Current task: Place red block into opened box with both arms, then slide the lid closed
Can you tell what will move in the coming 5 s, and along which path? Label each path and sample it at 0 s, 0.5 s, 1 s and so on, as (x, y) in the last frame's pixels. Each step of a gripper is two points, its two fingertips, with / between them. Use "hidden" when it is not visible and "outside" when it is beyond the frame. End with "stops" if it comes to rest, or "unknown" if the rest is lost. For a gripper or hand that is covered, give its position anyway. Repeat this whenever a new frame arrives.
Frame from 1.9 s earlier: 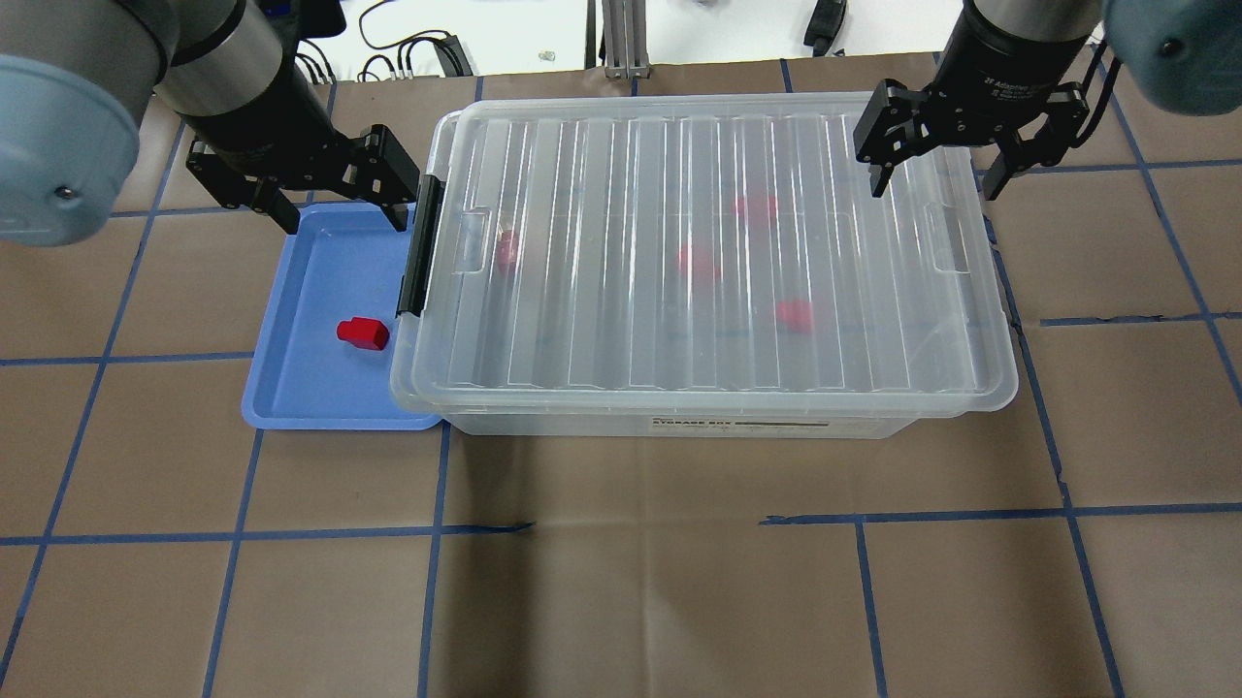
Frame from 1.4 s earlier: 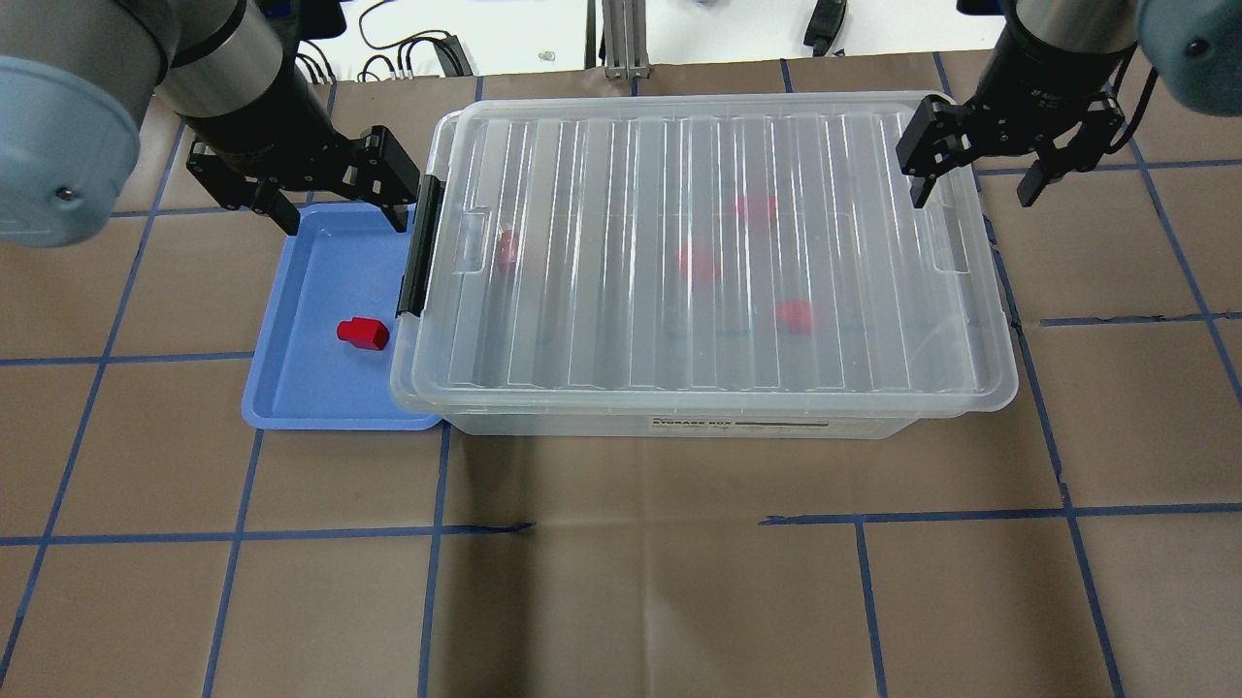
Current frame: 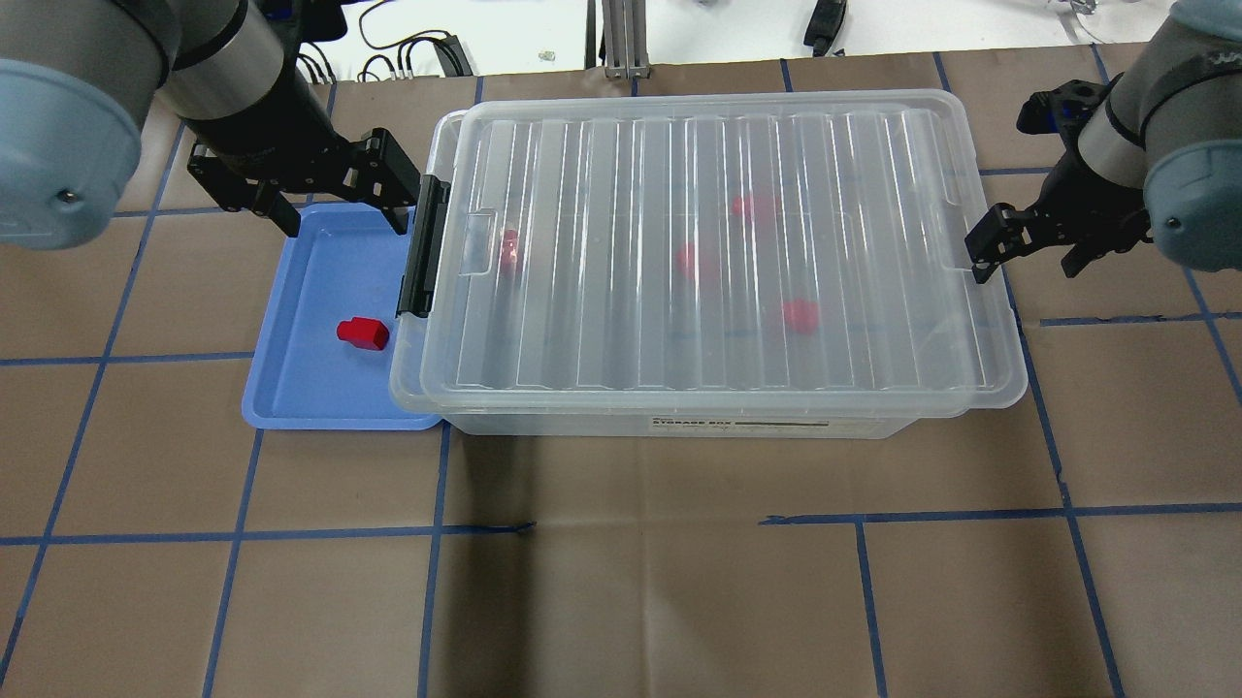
clear plastic lid: (722, 246) (758, 246) (807, 244) (845, 242) (882, 239) stops
red block: (363, 334) (363, 334) (363, 334) (363, 334) (363, 334) (363, 334) (363, 334) (363, 334) (361, 328) (358, 319) (351, 304)
robot's left gripper: (302, 229)/(401, 225) (302, 228)/(400, 225) (299, 221)/(390, 240) (314, 212)/(371, 267) (340, 204)/(350, 279) (312, 216)/(302, 286) (326, 244)/(316, 308) (360, 272)/(348, 331) (375, 306)/(363, 360) (376, 317)/(368, 352) (362, 299)/(358, 321)
robot's right gripper: (979, 276)/(1062, 272) (1020, 275)/(1104, 268) (1070, 277)/(1154, 267) (1122, 262)/(1205, 245) (1156, 246)/(1240, 226) (1191, 249)/outside (1224, 204)/outside (1159, 138)/outside (960, 129)/(1076, 132) (859, 172)/(970, 178) (866, 183)/(974, 190)

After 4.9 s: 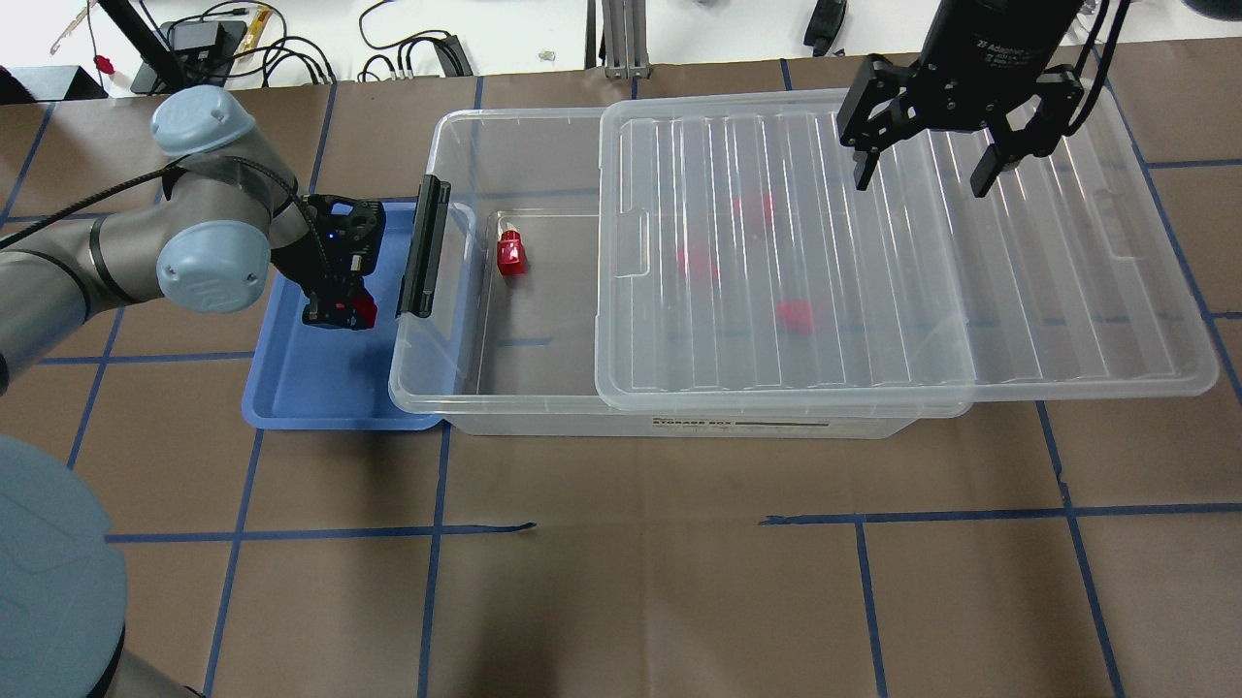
red block: (355, 310) (350, 267) (401, 236) (466, 263) (518, 290) (531, 311) (533, 326) stops
robot's left gripper: (366, 305)/(361, 326) (345, 257)/(342, 280) (410, 227)/(412, 253) (495, 255)/(499, 281) (524, 286)/(527, 309) (537, 305)/(540, 327) (541, 315)/(543, 339) (523, 262)/(529, 318) (470, 209)/(497, 269) (388, 197)/(460, 238) (349, 193)/(444, 200)
robot's right gripper: (862, 184)/(969, 191) (883, 177)/(992, 185) (889, 178)/(1000, 185) (890, 179)/(1000, 185) (890, 181)/(1000, 187) (892, 180)/(1002, 186) (998, 168)/(1113, 171) (1197, 175)/outside outside (1207, 247)/outside (1184, 263)/outside

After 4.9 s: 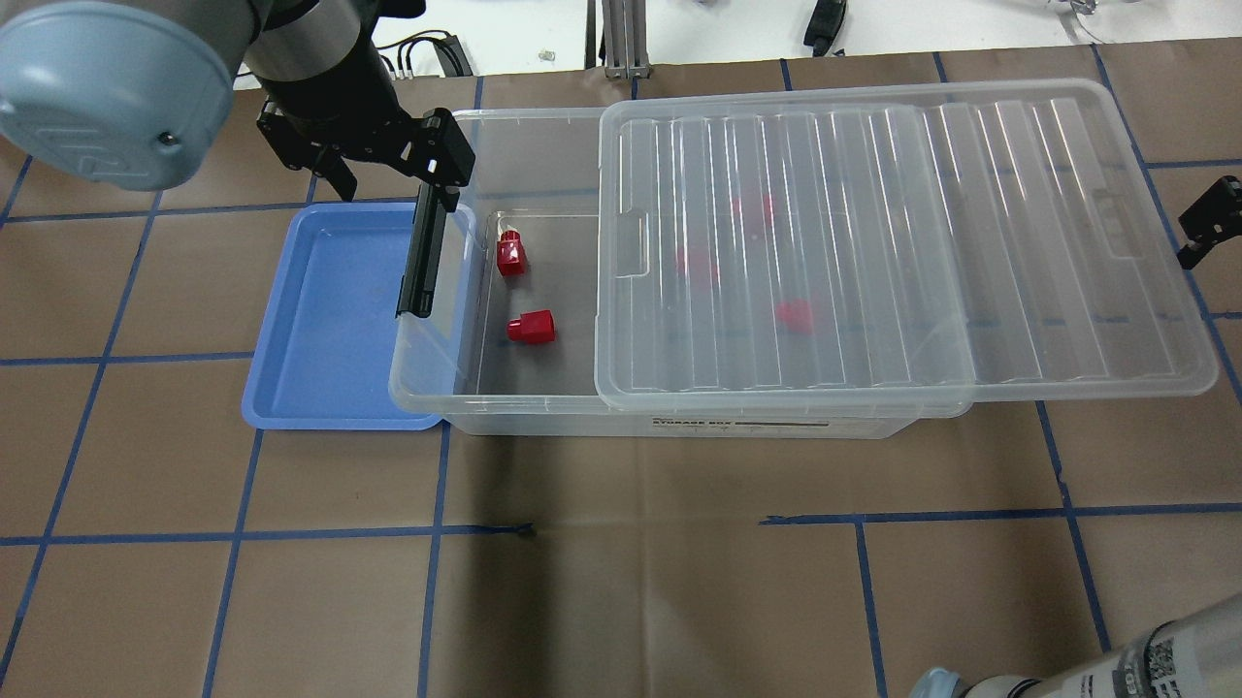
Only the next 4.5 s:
clear plastic lid: (887, 239) (873, 239) (843, 239) (799, 240) (752, 243) (722, 244) stops
robot's left gripper: (354, 194)/(448, 203) (307, 201)/(406, 199) (290, 205)/(391, 205) (291, 204)/(391, 206) (291, 204)/(391, 206) (290, 204)/(390, 206) (285, 203)/(385, 204) stops
robot's right gripper: (1187, 262)/outside (1163, 269)/outside (1127, 266)/(1209, 268) (1082, 256)/(1160, 257) (1039, 259)/(1117, 260) (1003, 259)/(1080, 259) (1002, 249)/(1081, 247) (999, 203)/(1090, 203) (901, 195)/(1001, 202) (869, 206)/(975, 215)

